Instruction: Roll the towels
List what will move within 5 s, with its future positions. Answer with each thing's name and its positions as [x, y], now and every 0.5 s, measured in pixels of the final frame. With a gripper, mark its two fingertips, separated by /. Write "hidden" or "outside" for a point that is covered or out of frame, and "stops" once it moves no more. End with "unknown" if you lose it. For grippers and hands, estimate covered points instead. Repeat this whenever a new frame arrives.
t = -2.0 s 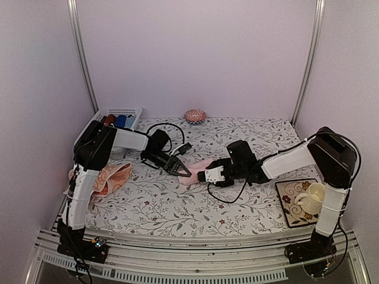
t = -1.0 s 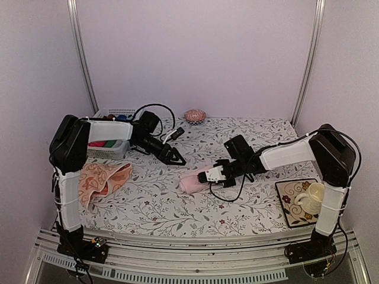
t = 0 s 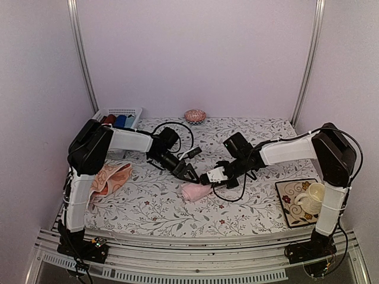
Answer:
light pink rolled towel: [198, 189] [196, 187] [196, 187] [189, 178] [165, 152] [142, 125] [124, 120] [116, 130] [115, 134] stops
robot's left gripper: [194, 181]/[199, 182] [195, 184]/[199, 185] [196, 185]/[199, 186] [198, 185]/[198, 185] [188, 168]/[189, 168] [145, 126]/[146, 125] [120, 117]/[122, 117] [112, 134]/[113, 133] [113, 137]/[116, 136] [109, 133]/[116, 132] [104, 124]/[117, 123]
robot's right gripper: [211, 187]/[210, 183] [208, 183]/[207, 180] [207, 182]/[206, 179] [208, 183]/[205, 172] [219, 145]/[224, 123] [224, 145]/[233, 125] [223, 148]/[232, 129] [219, 159]/[227, 140] [218, 162]/[226, 142] stops

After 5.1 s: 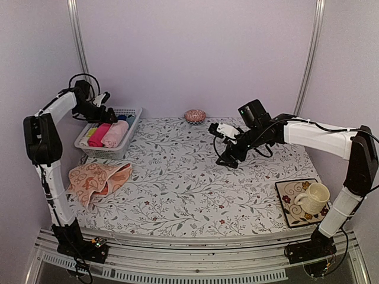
orange rabbit-print towel: [97, 182] [97, 182] [97, 182] [97, 182] [97, 182] [97, 181] [138, 169] [205, 155] [203, 159] [203, 163] [206, 161]
robot's left gripper: [104, 121]/[118, 121] [107, 123]/[126, 125] [109, 160]/[129, 168] [112, 166]/[125, 174] [115, 165]/[124, 171] [121, 164]/[121, 164] [157, 139]/[157, 139] [198, 123]/[198, 123] [201, 126]/[201, 126] [203, 130]/[203, 130] [201, 128]/[206, 129]
robot's right gripper: [217, 163]/[224, 144] [223, 149]/[237, 133] [225, 144]/[239, 130] [225, 142]/[240, 127] [226, 142]/[240, 128] [225, 141]/[239, 127] [229, 126]/[246, 117] [213, 140]/[227, 127] [214, 161]/[228, 148] [206, 160]/[217, 147] [207, 142]/[208, 142]

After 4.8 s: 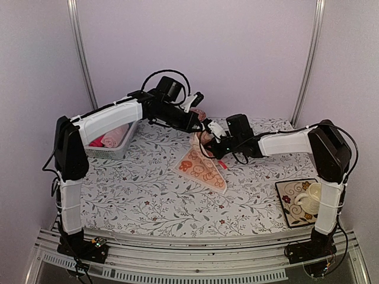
orange rabbit-print towel: [203, 163] [212, 157] [231, 163] [231, 163] [231, 163] [231, 163] [231, 163] [231, 163] [230, 163] [225, 164] [216, 162]
robot's left gripper: [203, 130]/[203, 130] [196, 139]/[210, 145] [224, 171]/[230, 186] [212, 190]/[215, 203] [212, 192]/[214, 203] [214, 191]/[216, 200] [212, 188]/[214, 199] [213, 189]/[215, 199] [216, 193]/[216, 193] [188, 172]/[188, 172] [181, 161]/[182, 161]
robot's right gripper: [204, 147]/[206, 145] [240, 133]/[241, 133] [267, 147]/[267, 146] [268, 147]/[268, 147] [267, 148]/[268, 148] [267, 148]/[268, 148] [266, 148]/[267, 148] [265, 149]/[266, 149] [264, 150]/[265, 149] [257, 150]/[257, 149] [236, 164]/[239, 163]

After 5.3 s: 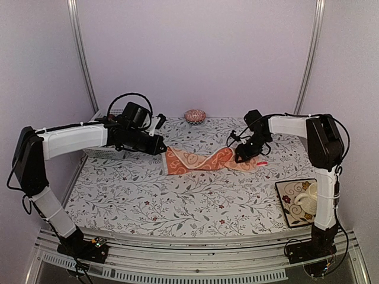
orange rabbit-print towel: [210, 161] [209, 163] [209, 163] [207, 163] [205, 164] [203, 164] [201, 170] [199, 175] [198, 179] stops
robot's left gripper: [166, 150]/[166, 150] [168, 150]/[169, 150] [168, 149]/[168, 149] [169, 151]/[169, 151] [169, 149]/[170, 149] [167, 140]/[168, 140] [161, 147]/[161, 147] [164, 153]/[164, 153] [166, 153]/[166, 153] stops
robot's right gripper: [238, 161]/[244, 158] [244, 153]/[253, 147] [226, 172]/[231, 161] [228, 171]/[233, 162] [232, 165]/[232, 164] [234, 154]/[234, 154] [231, 160]/[231, 160] [236, 168]/[241, 166] [231, 155]/[237, 153] [222, 167]/[230, 163] [231, 169]/[238, 164]

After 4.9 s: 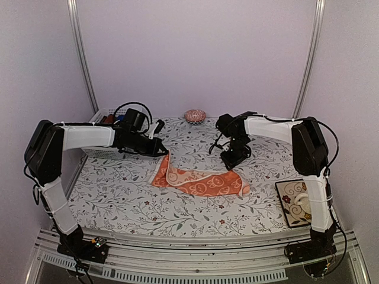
orange rabbit-print towel: [198, 179] [198, 179] [200, 178] [204, 136] [212, 140] [207, 166] [207, 168] [207, 167] [207, 169] [207, 172] [207, 176]
robot's left gripper: [167, 153]/[167, 153] [167, 154]/[167, 154] [165, 150]/[166, 150] [146, 111]/[146, 111] [133, 117]/[133, 117] [155, 140]/[155, 140] [156, 146]/[156, 146] [155, 147]/[156, 147] [156, 151]/[156, 151] [152, 158]/[152, 158] [151, 167]/[151, 167]
robot's right gripper: [229, 169]/[237, 164] [232, 169]/[237, 166] [238, 161]/[238, 160] [266, 104]/[266, 103] [278, 99]/[279, 99] [257, 139]/[258, 139] [259, 142]/[259, 142] [258, 144]/[259, 144] [260, 146]/[261, 146] [262, 155]/[262, 155] [263, 164]/[264, 164]

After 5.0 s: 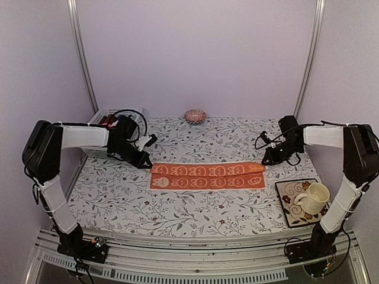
robot's left gripper: [151, 167]/[151, 167] [151, 169]/[151, 169] [151, 168]/[152, 169] [146, 171]/[150, 174] [139, 164]/[152, 177] [140, 158]/[152, 172] [147, 169]/[153, 182] [150, 179]/[153, 191] [149, 177]/[152, 187] [150, 182]/[152, 189] [150, 183]/[152, 187]
robot's right gripper: [263, 163]/[264, 163] [262, 164]/[264, 163] [261, 169]/[264, 166] [264, 174]/[267, 170] [265, 178]/[272, 170] [257, 158]/[268, 152] [254, 161]/[264, 156] [251, 163]/[262, 158] stops

